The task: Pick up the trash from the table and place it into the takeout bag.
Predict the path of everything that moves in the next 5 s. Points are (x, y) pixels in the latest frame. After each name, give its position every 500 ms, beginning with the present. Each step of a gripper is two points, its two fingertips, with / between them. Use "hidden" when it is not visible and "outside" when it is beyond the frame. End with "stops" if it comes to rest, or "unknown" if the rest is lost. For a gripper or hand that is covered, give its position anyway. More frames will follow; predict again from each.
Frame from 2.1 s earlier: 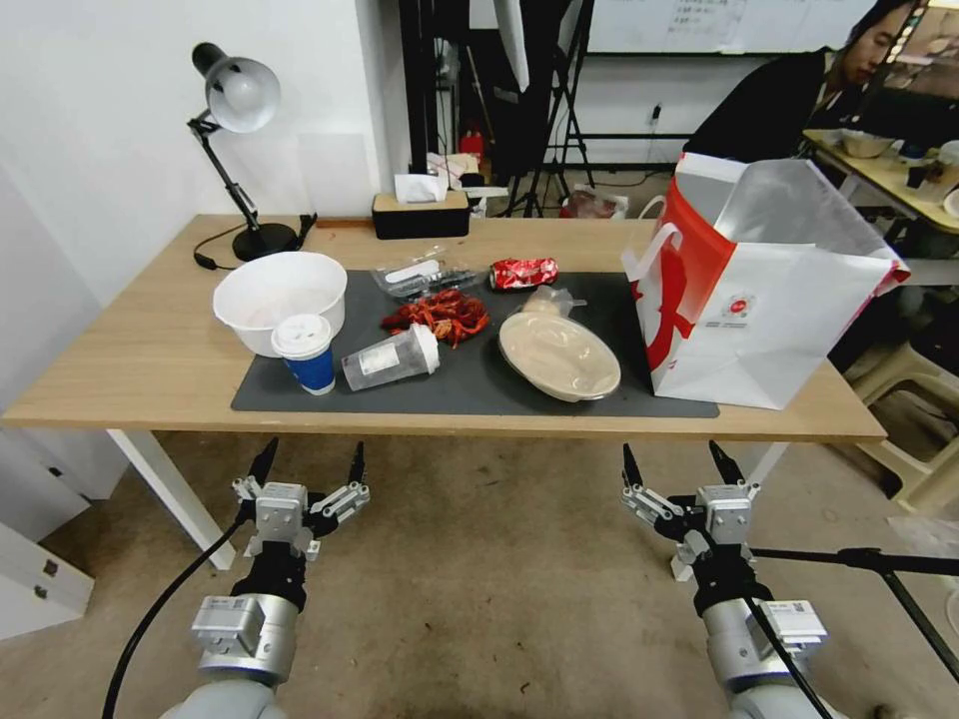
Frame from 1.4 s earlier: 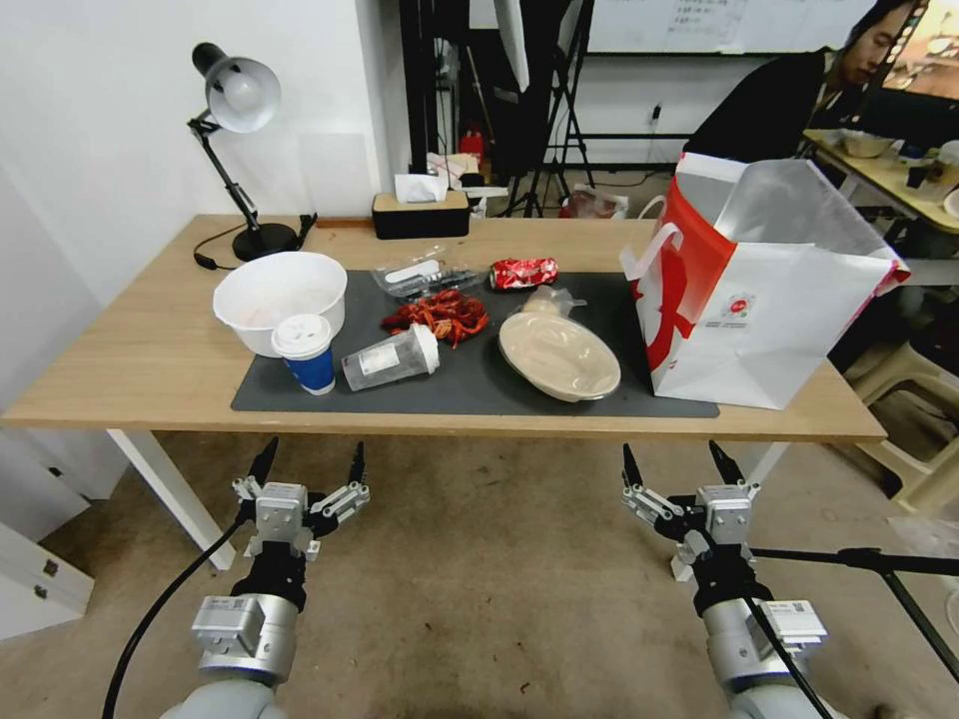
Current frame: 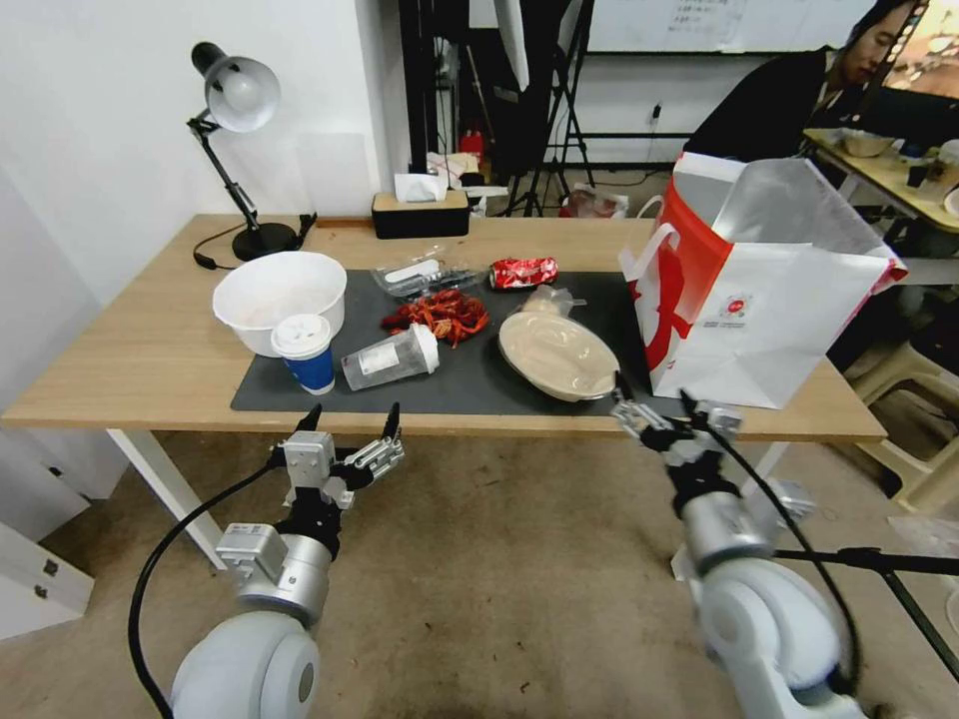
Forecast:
beige oval paper plate: (559, 356) (560, 355) (562, 351) (564, 332) (625, 202) (806, 130) hidden hidden hidden hidden hidden
robot's right gripper: (676, 390)/(615, 373) (616, 400)/(573, 374) (602, 393)/(583, 380) (599, 374)/(599, 374) (711, 215)/(710, 215) (876, 150)/(876, 150) (904, 185)/(873, 178) (835, 172)/(770, 158) (757, 331)/(673, 330) (712, 413)/(637, 407) (677, 376)/(609, 368)

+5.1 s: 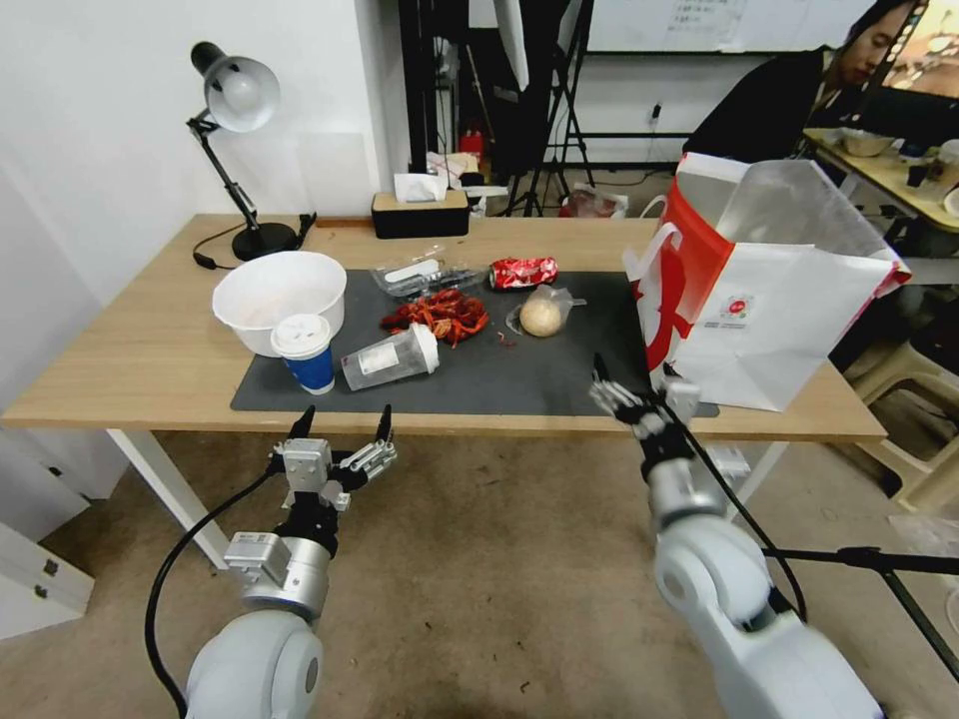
bun in clear plastic bag: (544, 312) (544, 312) (543, 310) (545, 293) (550, 255) (554, 225) hidden hidden hidden hidden hidden
robot's right gripper: (664, 364)/(599, 355) (606, 320)/(550, 308) (579, 310)/(530, 298) (560, 321)/(527, 314) (549, 309)/(542, 307) (570, 209)/(565, 209) (789, 141)/(783, 139) (815, 196)/(780, 187) (839, 194)/(760, 173) (760, 153)/(688, 139) (707, 286)/(623, 299)

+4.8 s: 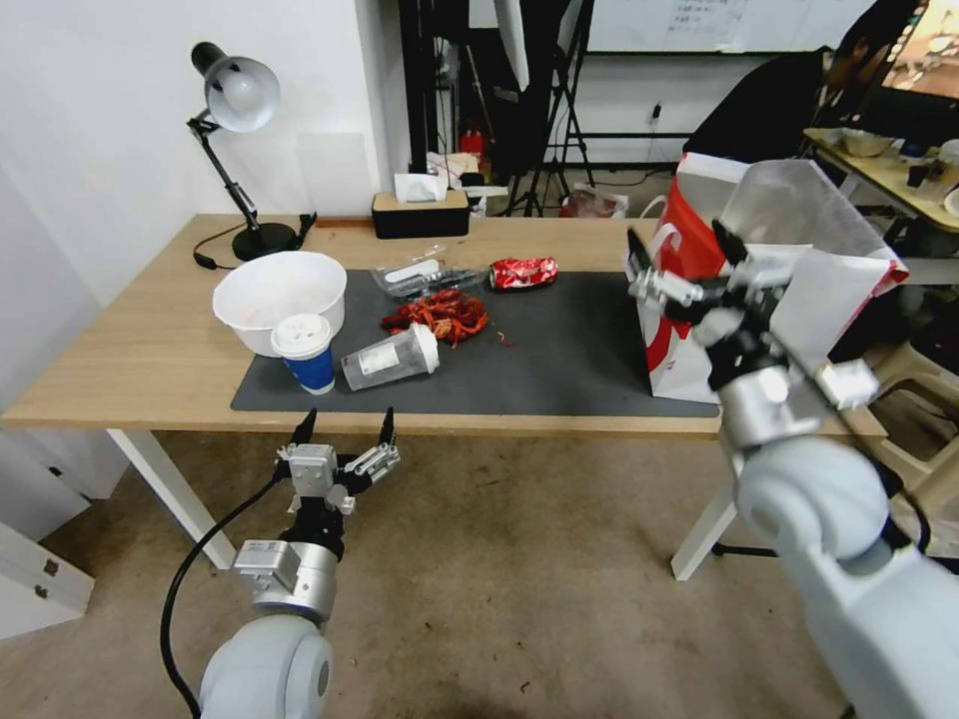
robot's right gripper: (716, 219)/(634, 228) (713, 368)/(630, 373) (700, 419)/(623, 419) (684, 388)/(609, 386) (632, 342)/(569, 333) (578, 297)/(527, 275) (548, 287)/(505, 255) (540, 282)/(508, 242) (533, 290)/(503, 252) stops

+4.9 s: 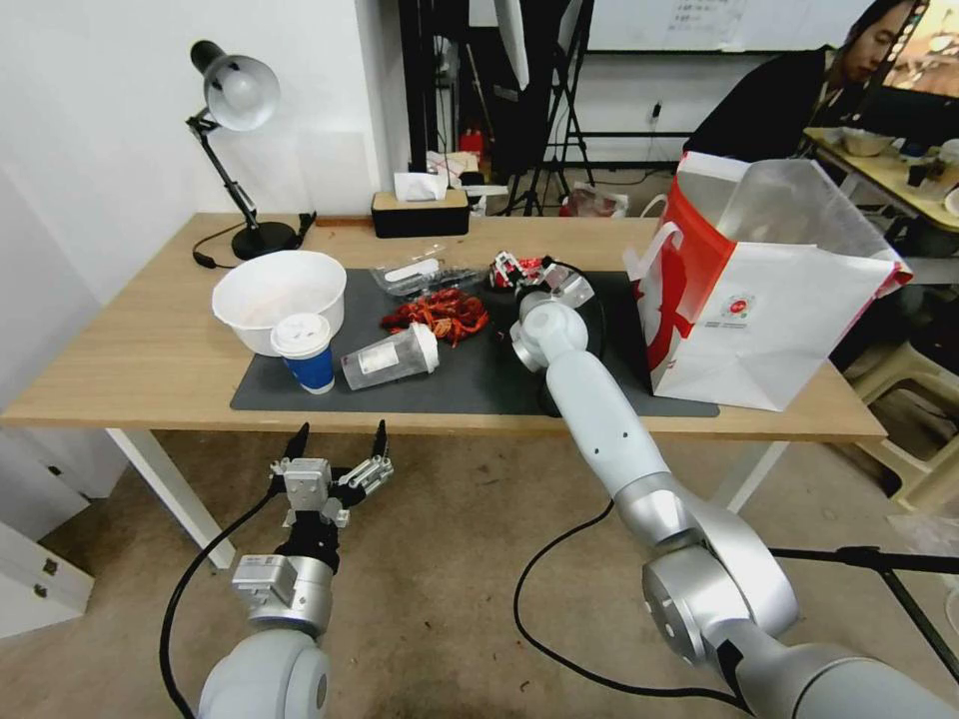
crushed red soda can: (523, 273) (521, 270) (521, 263) (521, 257) (524, 241) (555, 173) (646, 118) (754, 110) (791, 159) hidden hidden
robot's left gripper: (311, 426)/(384, 423) (311, 428)/(384, 425) (312, 430)/(385, 428) (312, 428)/(386, 426) (313, 427)/(386, 424) (315, 424)/(388, 422) (321, 423)/(393, 421) (328, 423)/(400, 422) stops
robot's right gripper: (530, 288)/(502, 252) (527, 283)/(504, 250) (527, 281)/(518, 267) (520, 272)/(520, 271) (529, 247)/(529, 246) (548, 175)/(548, 175) (659, 120)/(659, 120) (765, 102)/(765, 102) (815, 153)/(803, 155) (849, 157)/(779, 162) (755, 140)/(676, 141)

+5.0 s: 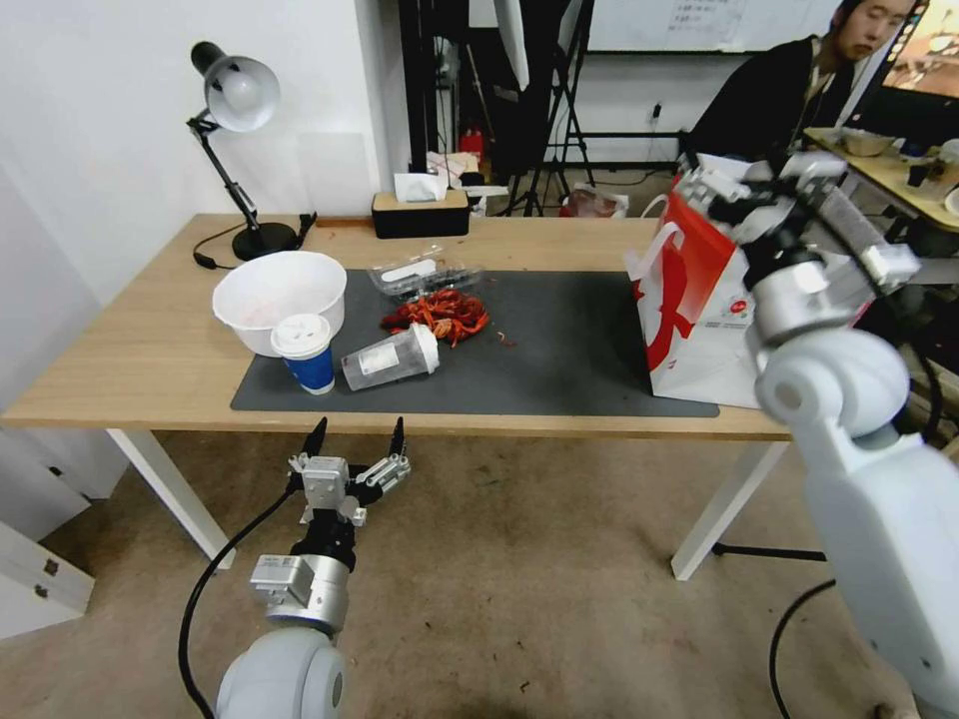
blue coffee cup with white lid: (306, 354) (306, 354) (306, 354) (306, 354) (306, 354) (306, 354) (306, 354) (299, 349) (292, 344) (318, 315) (366, 271)
robot's left gripper: (329, 420)/(401, 420) (328, 419)/(400, 419) (326, 418)/(399, 419) (327, 420)/(400, 422) (314, 402)/(385, 406) (288, 377)/(354, 375) (279, 368)/(340, 364) (282, 363)/(334, 360) (296, 361)/(316, 360) (324, 318)/(331, 319) (388, 284)/(388, 284)
robot's right gripper: (755, 140)/(676, 141) (697, 260)/(619, 273) (723, 370)/(642, 376) (723, 422)/(643, 424) (720, 410)/(641, 413) (718, 408)/(638, 410) stops

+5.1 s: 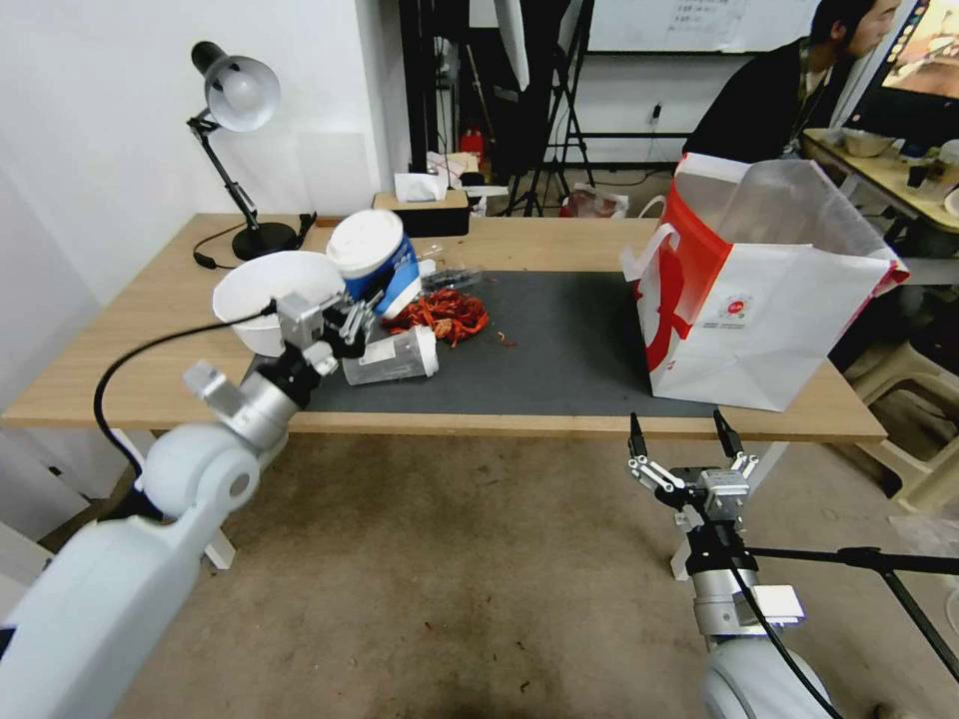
blue coffee cup with white lid: (376, 262) (460, 216) (543, 170) (633, 151) (727, 151) (763, 150) (785, 165) (769, 192) hidden hidden hidden
robot's left gripper: (394, 269)/(395, 269) (451, 236)/(451, 236) (537, 184)/(537, 184) (662, 148)/(662, 148) (726, 166)/(726, 167) (762, 168)/(762, 168) (785, 186)/(785, 186) (766, 213)/(766, 213) (742, 211)/(743, 213) (745, 183)/(761, 217) (705, 55)/(775, 84)
robot's right gripper: (714, 413)/(634, 416) (714, 409)/(634, 412) (715, 404)/(635, 406) (724, 401)/(643, 401) (726, 398)/(645, 396) (725, 395)/(645, 391) (730, 396)/(649, 392) stops

